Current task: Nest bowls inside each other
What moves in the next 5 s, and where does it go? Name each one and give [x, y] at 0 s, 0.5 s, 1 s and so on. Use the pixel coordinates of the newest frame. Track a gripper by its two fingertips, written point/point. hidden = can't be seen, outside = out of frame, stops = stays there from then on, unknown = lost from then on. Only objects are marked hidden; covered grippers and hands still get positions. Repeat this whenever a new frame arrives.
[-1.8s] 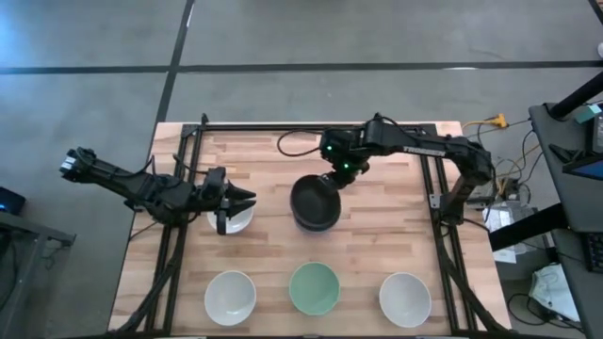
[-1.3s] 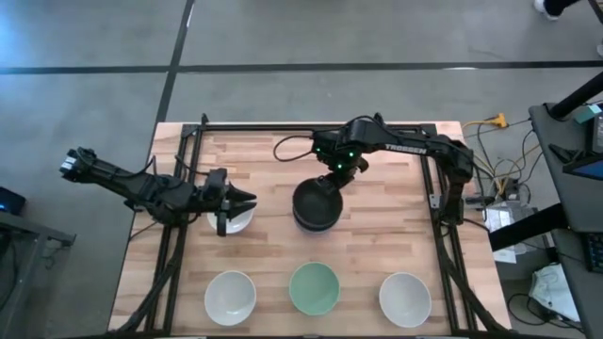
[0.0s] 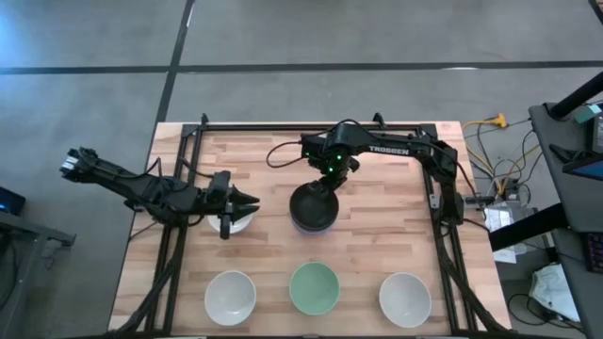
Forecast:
robot's left gripper: [259, 200]/[259, 206] [260, 201]/[260, 207] [260, 203]/[260, 208] [261, 203]/[261, 209] [261, 204]/[262, 209] [263, 205]/[263, 210] [263, 205]/[263, 210] [263, 205]/[263, 210] [260, 217]/[260, 221] [235, 236]/[237, 241] [238, 231]/[244, 239]
robot's right gripper: [329, 194]/[329, 194] [324, 194]/[329, 190] [325, 178]/[330, 174] [334, 190]/[334, 190] [331, 183]/[331, 183] [332, 188]/[332, 188] [327, 185]/[327, 185] [326, 190]/[326, 190] [334, 186]/[334, 186] [358, 193]/[358, 193] [354, 196]/[354, 196]

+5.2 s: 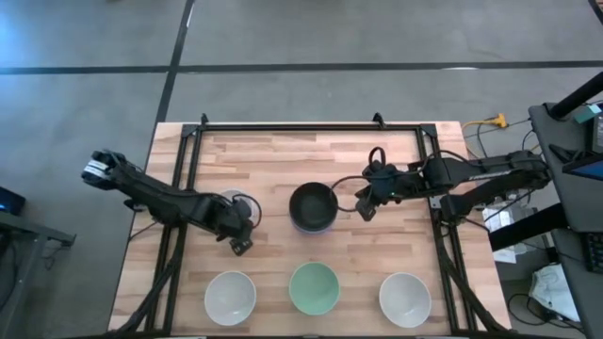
white bowl: [230, 211] [232, 214] [267, 183] [307, 202] [318, 201] [317, 203] stops
robot's left gripper: [239, 226]/[247, 237] [241, 234]/[242, 235] [264, 205]/[264, 205] [298, 230]/[298, 230] [309, 220]/[309, 220] [307, 223]/[307, 223] [303, 223]/[303, 223] [303, 222]/[303, 222] [304, 214]/[302, 220] [278, 236]/[276, 243] [244, 267]/[244, 274]
robot's right gripper: [356, 195]/[356, 195] [355, 194]/[355, 194] [356, 197]/[356, 197] [371, 210]/[371, 210] [383, 211]/[383, 211] [383, 210]/[383, 210] [383, 210]/[383, 210] [382, 210]/[382, 210] [382, 213]/[382, 213] [382, 212]/[382, 212] [377, 215]/[377, 215]

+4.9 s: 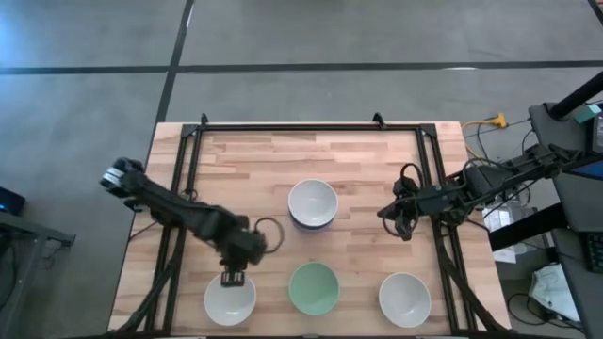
white bowl: [230, 298] [227, 298] [234, 304] [250, 301] [294, 223] [306, 203] [309, 202] stops
robot's left gripper: [247, 260]/[246, 267] [232, 274]/[233, 280] [238, 280]/[239, 285] [245, 283]/[245, 283] [293, 204]/[293, 204] [301, 168]/[301, 168] [307, 176]/[307, 176] [302, 179]/[302, 179] [302, 178]/[304, 181] [297, 171]/[301, 179] [286, 202]/[286, 212]
robot's right gripper: [378, 215]/[378, 215] [376, 216]/[376, 216] [376, 216]/[376, 216] [376, 216]/[376, 216] [370, 205]/[370, 205] [369, 198]/[369, 198] [372, 196]/[372, 196] [373, 198]/[373, 198] [373, 202]/[373, 202] [378, 227]/[378, 227] [391, 272]/[387, 262]

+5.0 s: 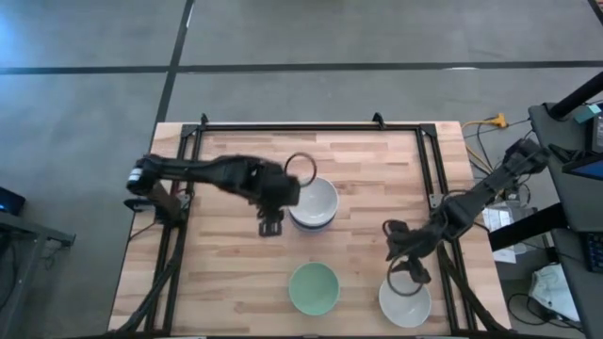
white bowl: [405, 299] [409, 299] [404, 287] [328, 197] [310, 191] [311, 194] [312, 197] stops
robot's left gripper: [286, 202]/[286, 212] [267, 230]/[268, 240] [248, 235]/[250, 243] [256, 240]/[259, 247] [258, 241]/[261, 248] [258, 240]/[261, 247] [258, 240]/[261, 247] [260, 240]/[263, 247] stops
robot's right gripper: [391, 272]/[387, 262] [396, 284]/[391, 274] [390, 266]/[390, 266] [328, 181]/[328, 181] [319, 180]/[319, 180] [323, 181]/[324, 181] [323, 183]/[323, 183] [321, 185]/[322, 184] [315, 181]/[320, 175] [323, 177]/[325, 174] [330, 178]/[330, 178]

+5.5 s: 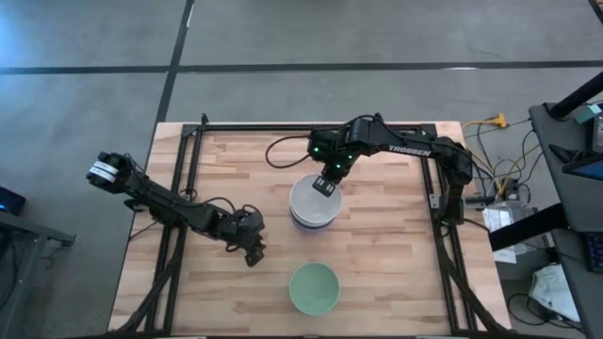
robot's left gripper: [264, 241]/[267, 248] [265, 241]/[268, 248] [265, 241]/[268, 248] [269, 243]/[272, 249] [284, 262]/[288, 264] [298, 275]/[301, 277] [296, 270]/[300, 272] [291, 271]/[295, 273] [296, 275]/[300, 277] [299, 279]/[303, 281] [301, 283]/[301, 283]
robot's right gripper: [328, 181]/[328, 181] [324, 187]/[325, 187] [324, 187]/[326, 185] [323, 185]/[328, 179] [351, 167]/[355, 160] [390, 163]/[393, 158] [400, 178]/[402, 175] [399, 180]/[401, 176] [401, 179]/[403, 176] [401, 179]/[403, 176] [401, 186]/[403, 183]

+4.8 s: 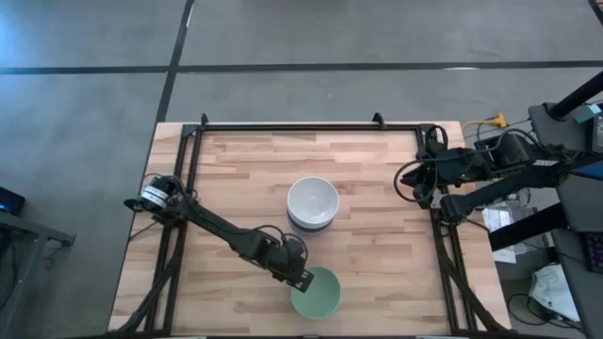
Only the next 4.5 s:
green bowl: [316, 293] [311, 285] [301, 249] [305, 208] [308, 194] [312, 198] stops
robot's left gripper: [300, 282]/[301, 283] [301, 279]/[301, 279] [287, 236]/[287, 236] [296, 186]/[296, 186] [295, 175]/[295, 175] [301, 180]/[301, 180] [302, 177]/[302, 177] [300, 179]/[300, 179] [303, 181]/[303, 182] [300, 179]/[305, 187]
robot's right gripper: [401, 181]/[403, 178] [398, 207]/[398, 203] [392, 246]/[388, 243] [380, 227]/[377, 223] [375, 217]/[372, 213] [371, 214]/[368, 210] stops

